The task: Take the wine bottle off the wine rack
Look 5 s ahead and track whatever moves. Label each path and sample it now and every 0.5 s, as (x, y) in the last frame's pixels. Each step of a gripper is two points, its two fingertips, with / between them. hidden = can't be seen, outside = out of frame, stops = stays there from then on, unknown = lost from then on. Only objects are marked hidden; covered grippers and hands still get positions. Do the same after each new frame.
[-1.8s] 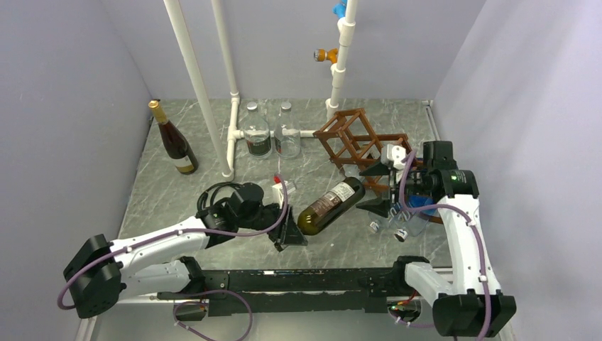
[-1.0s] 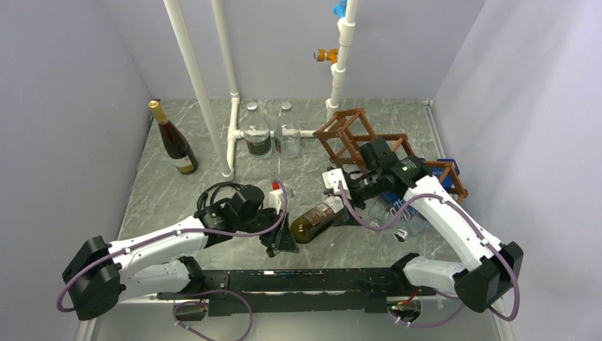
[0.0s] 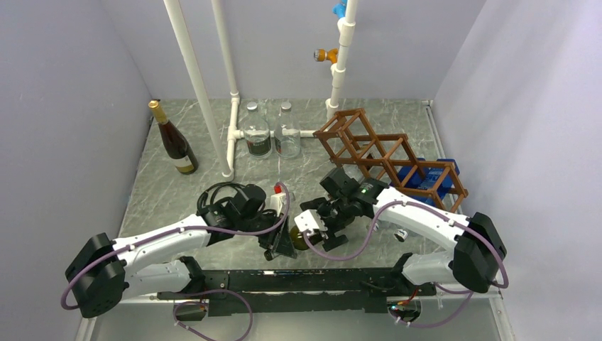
dark green wine bottle: (317, 232) (318, 233) (319, 234) (323, 233) (327, 227) (328, 221) (330, 217) stops
robot's left gripper: (292, 253)/(296, 255) (293, 254)/(297, 256) (293, 247)/(301, 251) (292, 229)/(302, 240) (281, 194)/(293, 213) (272, 192)/(281, 222) (286, 193)/(294, 224) (301, 193)/(308, 224) (307, 191)/(313, 218) (314, 193)/(317, 211) (317, 196)/(319, 211)
robot's right gripper: (324, 246)/(309, 220) (322, 243)/(310, 222) (323, 245)/(311, 224) (326, 247)/(315, 225) (329, 241)/(319, 217) (328, 238)/(321, 214) (328, 234)/(322, 211) stops

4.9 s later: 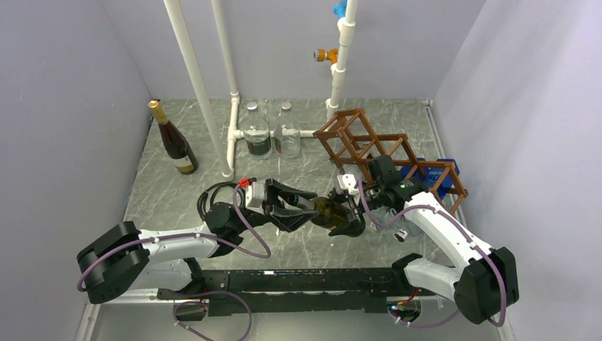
dark green wine bottle: (331, 216) (331, 217) (322, 222) (287, 212) (265, 190) (258, 168) (254, 156) (248, 151) (246, 151) stops
robot's left gripper: (316, 195)/(319, 211) (318, 197)/(320, 206) (315, 199)/(317, 208) (300, 182)/(304, 191) (272, 154)/(279, 160) (261, 129)/(268, 133) (257, 115)/(265, 118) (250, 113)/(257, 116) (247, 113)/(254, 116) (239, 108)/(258, 114) (234, 107)/(260, 117)

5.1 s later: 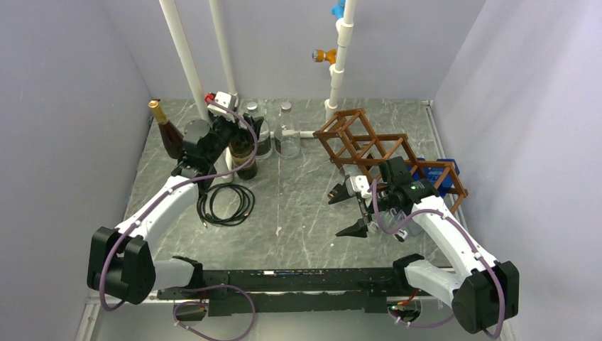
robot's left gripper: (236, 108)/(261, 117) (243, 112)/(267, 123) (235, 110)/(260, 118) (231, 97)/(258, 106) (245, 100)/(270, 114) (249, 121)/(270, 135) (268, 160)/(285, 174) (286, 179)/(302, 193) (300, 187)/(317, 197) (315, 181)/(332, 190) (326, 177)/(344, 185)
robot's right gripper: (336, 234)/(329, 203) (337, 234)/(330, 204) (338, 233)/(331, 203) (338, 234)/(331, 203) (339, 234)/(332, 204) (345, 230)/(339, 198) (352, 228)/(346, 195) (357, 223)/(357, 189) (360, 218)/(365, 186) stops

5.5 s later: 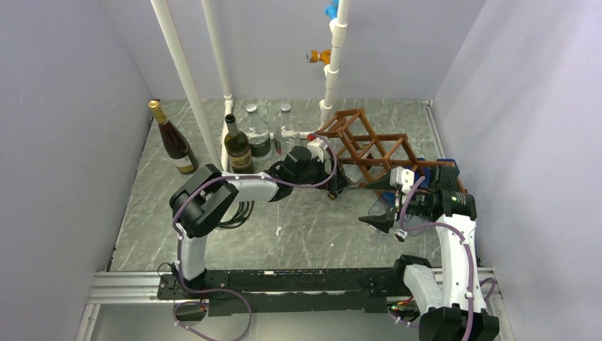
clear bottle with black cap: (363, 171) (363, 171) (363, 170) (361, 171) (357, 174) (357, 174) (357, 174) (357, 174) (352, 178) (337, 190) (322, 202)
robot's left gripper: (331, 179)/(349, 184) (336, 178)/(353, 182) (341, 175)/(357, 178) (344, 175)/(356, 176) (338, 180)/(350, 182) (337, 181)/(350, 183) (338, 179)/(354, 182) (342, 178)/(356, 179) (340, 181)/(352, 183) (326, 192)/(338, 196) (310, 204)/(322, 210)

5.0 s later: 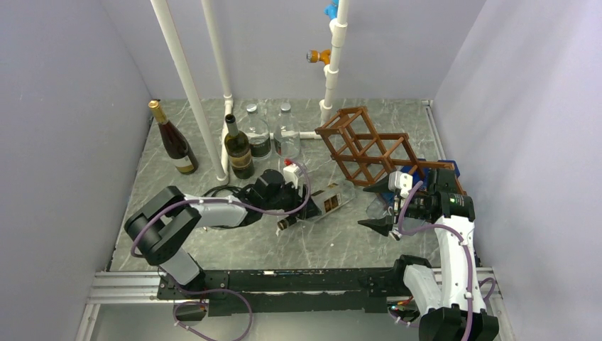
clear bottle with black cap: (321, 203) (311, 210) (301, 217) (302, 221) (306, 220) (309, 221) (310, 222) (311, 223) (312, 223) (313, 221) (310, 211)
robot's left gripper: (309, 206)/(320, 212) (299, 210)/(310, 219) (290, 212)/(299, 228) (293, 216)/(299, 235) (298, 214)/(304, 233) (301, 213)/(307, 232) (301, 215)/(307, 234) (303, 209)/(313, 230) (298, 190)/(314, 214) (269, 187)/(290, 205) (256, 195)/(276, 196)
robot's right gripper: (358, 221)/(364, 190) (358, 221)/(363, 191) (351, 222)/(346, 192) (335, 223)/(328, 195) (329, 230)/(323, 202) (326, 234)/(320, 209) (325, 233)/(319, 215) (326, 234)/(320, 216) (327, 235)/(321, 217) (327, 234)/(322, 216) (325, 226)/(321, 209)

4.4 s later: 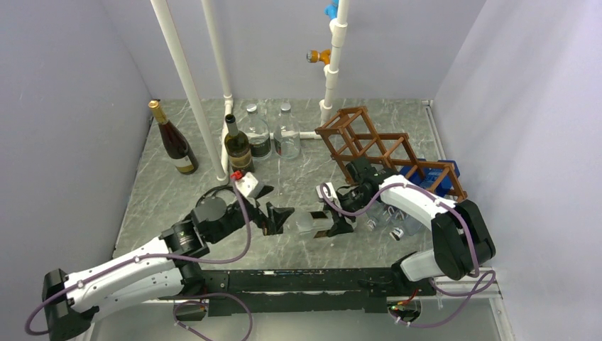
clear bottle with black cap: (313, 222) (311, 213) (309, 206) (309, 204) (309, 204) (309, 204) (302, 204) (280, 202) (259, 200) (233, 193) (204, 182)
robot's left gripper: (273, 188)/(293, 207) (256, 191)/(276, 195) (263, 198)/(281, 197) (271, 188)/(285, 186) (278, 188)/(288, 186) (281, 190)/(289, 188) (284, 189)/(289, 189) (274, 190)/(280, 192) (255, 183)/(263, 186) (228, 170)/(236, 173) (197, 163)/(206, 164)
robot's right gripper: (328, 234)/(322, 217) (325, 228)/(321, 211) (322, 219)/(319, 203) (321, 219)/(319, 204) (321, 219)/(318, 204) (320, 219)/(318, 203) (322, 223)/(318, 204) (325, 228)/(318, 203) stops

